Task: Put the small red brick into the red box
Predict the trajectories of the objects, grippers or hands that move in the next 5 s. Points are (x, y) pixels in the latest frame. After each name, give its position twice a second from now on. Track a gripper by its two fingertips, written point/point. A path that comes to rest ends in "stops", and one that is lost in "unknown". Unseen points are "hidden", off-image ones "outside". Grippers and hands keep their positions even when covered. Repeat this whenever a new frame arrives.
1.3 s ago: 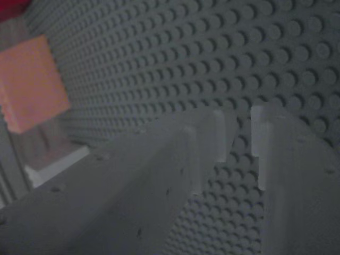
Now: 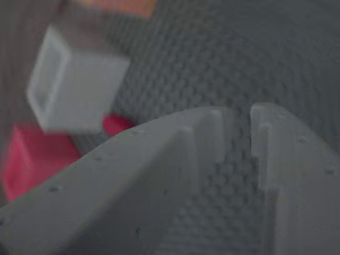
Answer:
small red brick: (124, 134) (151, 114) (178, 95) (202, 80) (213, 86) (224, 91) (224, 91) (223, 91) (235, 84) (297, 47) hidden
gripper: (227, 110)/(257, 107) (198, 109)/(257, 107) (169, 107)/(257, 107) (149, 106)/(257, 107) (168, 107)/(257, 108) (187, 107)/(258, 108) (186, 108)/(257, 108) (185, 108)/(257, 108) (192, 109)/(257, 108) (228, 113)/(257, 107) (229, 111)/(257, 107)

